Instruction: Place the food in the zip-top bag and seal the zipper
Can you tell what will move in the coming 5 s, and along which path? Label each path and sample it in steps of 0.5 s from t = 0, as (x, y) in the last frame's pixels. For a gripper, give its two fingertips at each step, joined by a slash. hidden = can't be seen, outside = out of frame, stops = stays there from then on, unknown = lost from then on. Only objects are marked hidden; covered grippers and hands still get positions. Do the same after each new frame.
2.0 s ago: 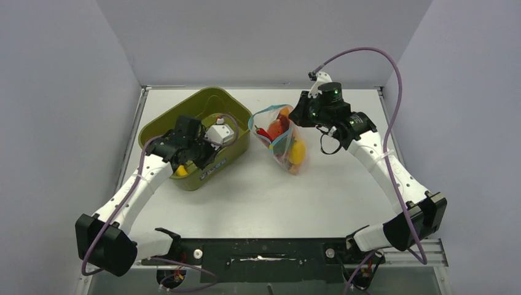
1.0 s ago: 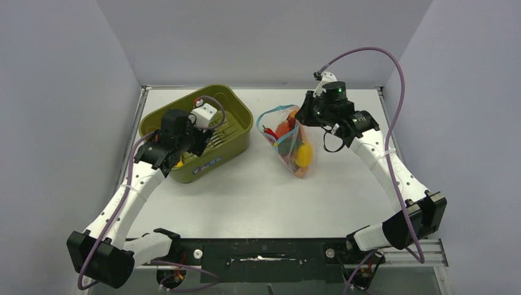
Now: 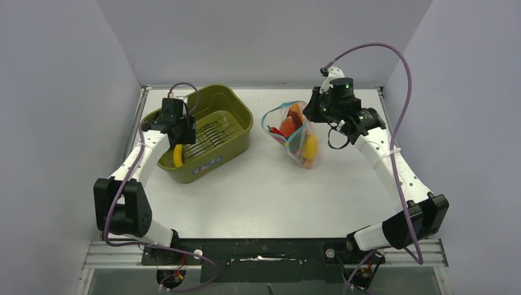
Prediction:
yellow toy banana: (178, 153) (178, 153) (181, 152) (185, 146) (199, 130) (228, 113) (258, 111) (269, 114) (273, 121) stops
robot's left gripper: (173, 140)/(189, 140) (173, 153)/(185, 151) (178, 153)/(184, 151) (180, 142)/(186, 141) (184, 117)/(190, 116) (223, 94)/(229, 94) (252, 89)/(259, 90) (262, 94)/(269, 94) (267, 96)/(274, 96) (254, 96)/(263, 95) (257, 97)/(262, 97)
robot's right gripper: (305, 111)/(305, 111) (316, 112)/(316, 112) (317, 112)/(317, 112) (314, 113)/(314, 113) (309, 114)/(309, 114) (302, 114)/(302, 114) (299, 106)/(299, 106) stops

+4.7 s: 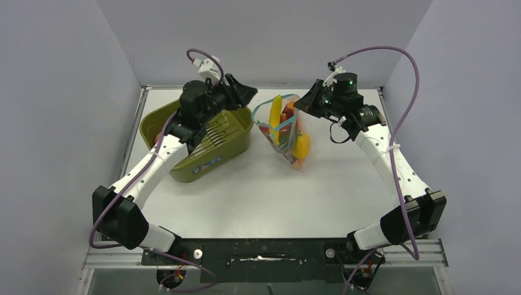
yellow toy banana: (275, 119) (274, 119) (273, 118) (273, 118) (273, 118) (272, 118) (272, 117) (274, 117) (285, 117) stops
robot's left gripper: (247, 90)/(255, 89) (261, 102)/(265, 102) (273, 108)/(277, 109) (267, 103)/(272, 104) (276, 108)/(280, 109) (282, 108)/(286, 110) (266, 103)/(275, 106) (272, 107)/(276, 108) (285, 105)/(288, 106) (285, 109)/(288, 109) (277, 107)/(286, 109)
robot's right gripper: (296, 105)/(296, 105) (294, 103)/(294, 103) (293, 102)/(293, 102) (293, 102)/(293, 102) (292, 101)/(292, 101) (289, 102)/(289, 102) (290, 102)/(290, 102) (288, 101)/(288, 101) (287, 100)/(287, 100) (286, 98)/(286, 98) (291, 96)/(291, 96)

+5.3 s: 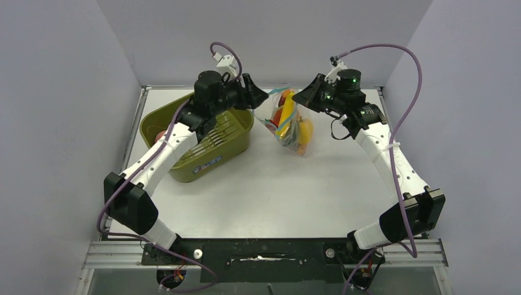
yellow toy banana: (287, 113) (287, 119) (293, 119) (296, 118) (297, 118) (298, 118) (297, 118) (297, 119) stops
pink-red toy peach: (164, 140) (164, 140) (164, 140) (164, 140) (164, 141) hidden hidden hidden hidden (258, 95) (270, 100)
robot's left gripper: (256, 94)/(266, 95) (206, 101)/(218, 99) (165, 126)/(184, 123) (156, 141)/(174, 138) (153, 142)/(170, 139) (161, 142)/(171, 140) (161, 138)/(172, 135) (168, 133)/(178, 129) (188, 126)/(198, 120) (235, 109)/(242, 106) (269, 115)/(276, 113)
robot's right gripper: (294, 98)/(294, 98) (298, 100)/(298, 100) (301, 103)/(301, 103) (306, 102)/(306, 102) (307, 102)/(307, 102) (307, 102)/(307, 102) (307, 102)/(307, 102) (306, 103)/(306, 103) (306, 103)/(306, 103) (303, 105)/(303, 105) (302, 105)/(302, 105)

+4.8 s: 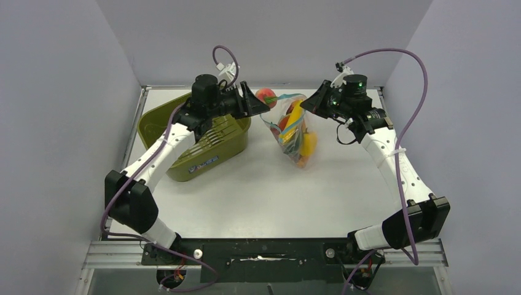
clear zip-top bag with toy food: (291, 129) (291, 129) (293, 129) (297, 129) (303, 129) (305, 129) (306, 130) (304, 131) (302, 134) (300, 137) (298, 143)
yellow toy banana: (294, 121) (293, 120) (294, 119) (298, 119) (304, 120) (306, 121) (305, 122) (303, 123) (299, 126) (297, 130) (300, 135)
pink-red toy peach: (265, 99) (280, 104) (286, 111) (288, 115) (293, 117) (295, 117) (295, 117) (294, 117) hidden hidden hidden
robot's left gripper: (262, 109)/(268, 108) (277, 117)/(284, 116) (277, 118)/(289, 118) (275, 112)/(288, 113) (272, 112)/(284, 113) (288, 124)/(299, 127) (287, 131)/(297, 134) (290, 134)/(293, 135) (292, 135)/(292, 135) (290, 142)/(291, 142) (291, 140)/(291, 140)
robot's right gripper: (302, 105)/(302, 105) (301, 104)/(301, 104) (300, 104)/(300, 104) (304, 104)/(304, 104) (313, 103)/(313, 103) (314, 103)/(314, 103) (314, 105)/(314, 105) (313, 106)/(313, 106) (316, 111)/(317, 112) (321, 101)/(332, 107) (309, 95)/(321, 97)

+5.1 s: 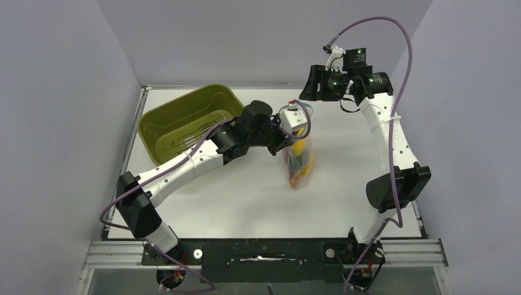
yellow toy banana: (300, 136) (302, 138) (304, 140) (305, 138) (305, 135) (307, 140) (308, 147) stops
pink-red toy peach: hidden hidden hidden hidden (305, 113) (308, 120) (311, 128) stops
robot's left gripper: (292, 141)/(292, 141) (296, 143)/(296, 143) (293, 140)/(293, 140) (292, 140)/(292, 140) (287, 135)/(287, 135) (278, 136)/(278, 136) (270, 141)/(276, 152) (274, 139)/(282, 153) (280, 144)/(286, 157) (285, 149)/(290, 160) (288, 156)/(288, 156)
robot's right gripper: (302, 97)/(313, 97) (303, 105)/(310, 104) (312, 107)/(316, 107) (309, 111)/(314, 111) (319, 104)/(319, 104) (326, 121)/(326, 121) (330, 116)/(330, 116) stops

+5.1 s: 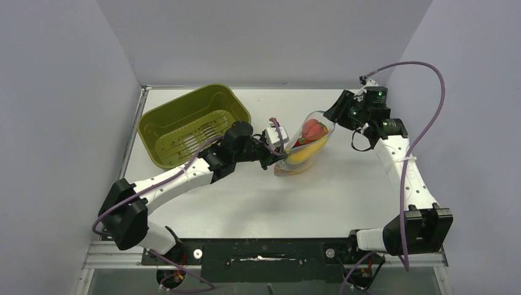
clear zip-top bag with toy food: (304, 144) (295, 155) (294, 155) (292, 155) (291, 156) (286, 159) (280, 163) (281, 166) (279, 166) (277, 166) (278, 162)
yellow toy banana: (309, 150) (300, 152) (297, 153) (295, 154) (295, 155) (292, 156) (291, 156) (289, 156) (288, 159) stops
pink-red toy peach: (314, 130) (307, 132) hidden hidden hidden hidden (287, 147) (284, 149) (282, 152) stops
robot's left gripper: (288, 155)/(288, 155) (285, 152)/(285, 152) (284, 151)/(284, 151) (283, 152)/(283, 152) (281, 152)/(281, 152) (278, 151)/(278, 151) (277, 147)/(280, 154) (280, 145)/(283, 153) (279, 149)/(279, 149) (275, 145)/(275, 145) (269, 141)/(269, 141)
robot's right gripper: (325, 115)/(333, 118) (301, 123)/(310, 114) (283, 147)/(285, 137) (280, 152)/(280, 146) (281, 150)/(281, 149) (288, 148)/(288, 147) (286, 145)/(286, 144) (282, 146)/(282, 145) (281, 147)/(281, 146) (291, 145)/(291, 144) (303, 143)/(303, 142)

